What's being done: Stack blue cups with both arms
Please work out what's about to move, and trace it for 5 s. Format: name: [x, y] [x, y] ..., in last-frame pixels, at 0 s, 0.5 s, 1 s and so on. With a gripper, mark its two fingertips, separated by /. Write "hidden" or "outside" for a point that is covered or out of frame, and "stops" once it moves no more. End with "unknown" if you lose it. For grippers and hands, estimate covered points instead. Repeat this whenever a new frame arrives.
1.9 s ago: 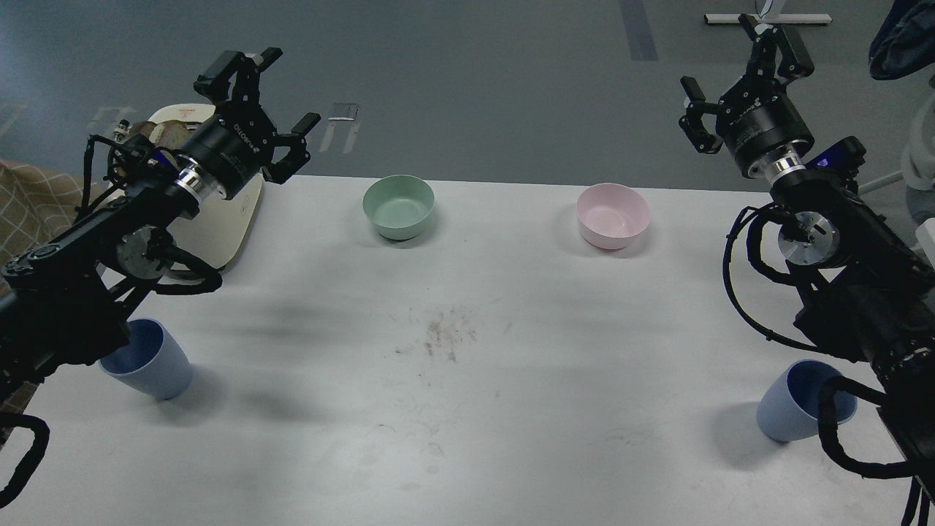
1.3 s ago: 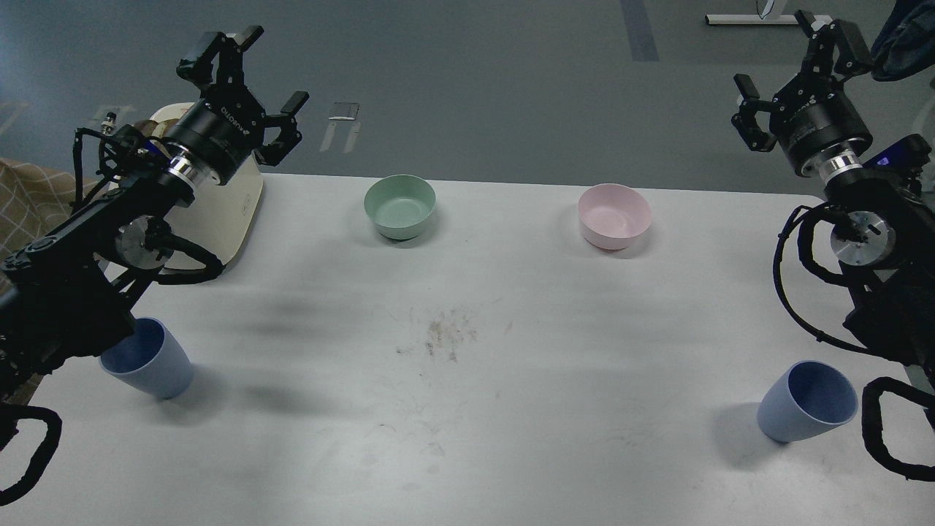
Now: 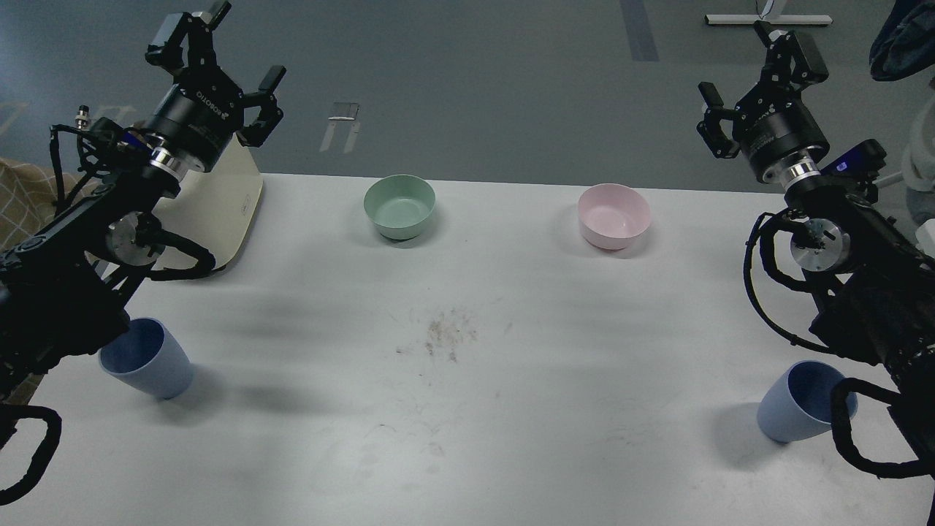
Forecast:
blue cup: [148, 358] [148, 358] [148, 358] [148, 358] [148, 358] [148, 358] [148, 358] [148, 358] [154, 351] [197, 276] [362, 259]
left gripper: [226, 4]/[282, 69] [228, 2]/[283, 66] [228, 0]/[281, 57] [203, 0]/[215, 48] [96, 166]/[93, 186] [93, 292]/[93, 298] [134, 329]/[121, 338] [140, 339]/[124, 350] [133, 334]/[116, 345] [171, 255]/[149, 270] [339, 225]/[322, 243]
right gripper: [758, 25]/[703, 85] [761, 22]/[707, 84] [773, 19]/[718, 80] [794, 6]/[737, 69] [806, 10]/[747, 74] [805, 23]/[745, 87] [804, 33]/[745, 95] [803, 39]/[744, 101] [801, 44]/[743, 104] [814, 16]/[756, 42] outside

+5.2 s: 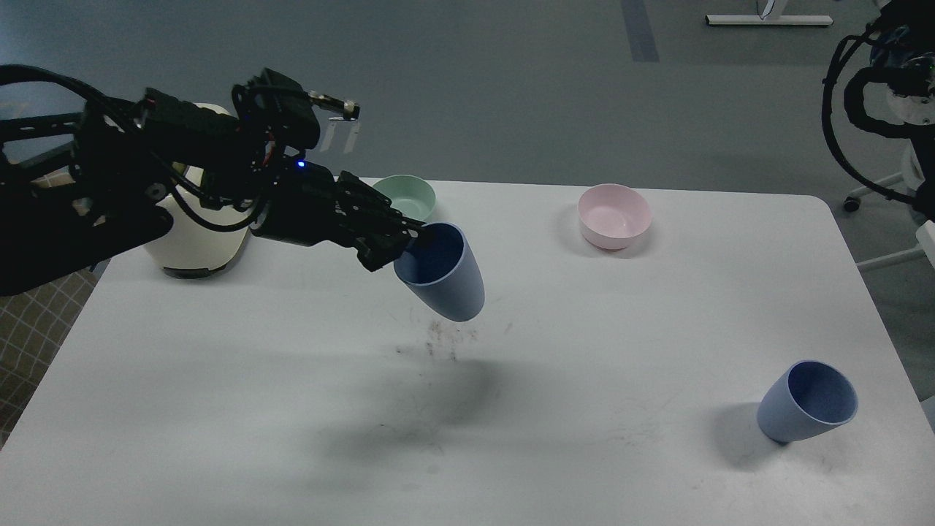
blue cup: [441, 272] [518, 302] [511, 311] [500, 324] [491, 335] stops
blue cup: [806, 402] [806, 402] [806, 402] [806, 402] [806, 402] [806, 402] [806, 402] [806, 402] [806, 402] [805, 402] [820, 374]
left gripper: [419, 231]/[405, 250] [514, 266]/[494, 280] [508, 254]/[502, 278] [502, 239]/[513, 276] [501, 187]/[519, 223] [415, 47]/[417, 55] [346, 5]/[345, 31] [380, 0]/[371, 59] [381, 4]/[374, 65] [382, 8]/[378, 70] [382, 13]/[378, 75]
right gripper: outside outside outside outside outside outside outside [855, 335]/[856, 340] [835, 361]/[845, 369] [815, 387]/[835, 397] [832, 366]/[854, 376]

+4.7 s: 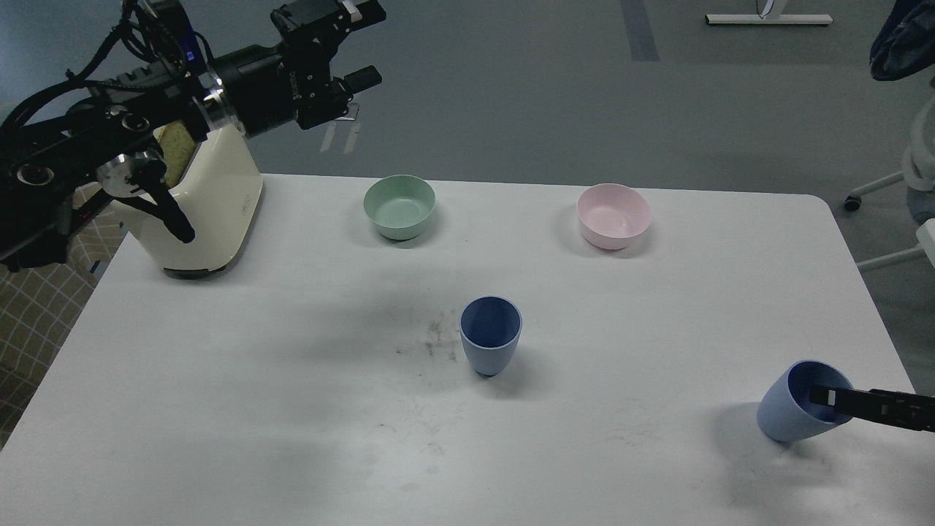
blue cup: [805, 402] [834, 348] [847, 274] [717, 150] [611, 185] [512, 262] [494, 281] [498, 289] [495, 306] [492, 313] [492, 313]
left gripper: [383, 13]/[378, 75] [381, 13]/[378, 76] [381, 13]/[378, 77] [385, 14]/[381, 79] [386, 16]/[382, 80] [387, 17]/[383, 82] [381, 15]/[378, 78] [380, 15]/[377, 77] [380, 15]/[377, 77] [373, 6]/[372, 71] [361, 0]/[361, 60]
right gripper: [811, 393]/[833, 403] [851, 341]/[873, 349] [877, 266]/[900, 274] [751, 135]/[769, 146] [638, 163]/[657, 177] [528, 231]/[549, 248] [506, 249]/[529, 266] [505, 259]/[531, 274] [499, 266]/[525, 278] [517, 138]/[528, 147] [571, 28]/[573, 35]

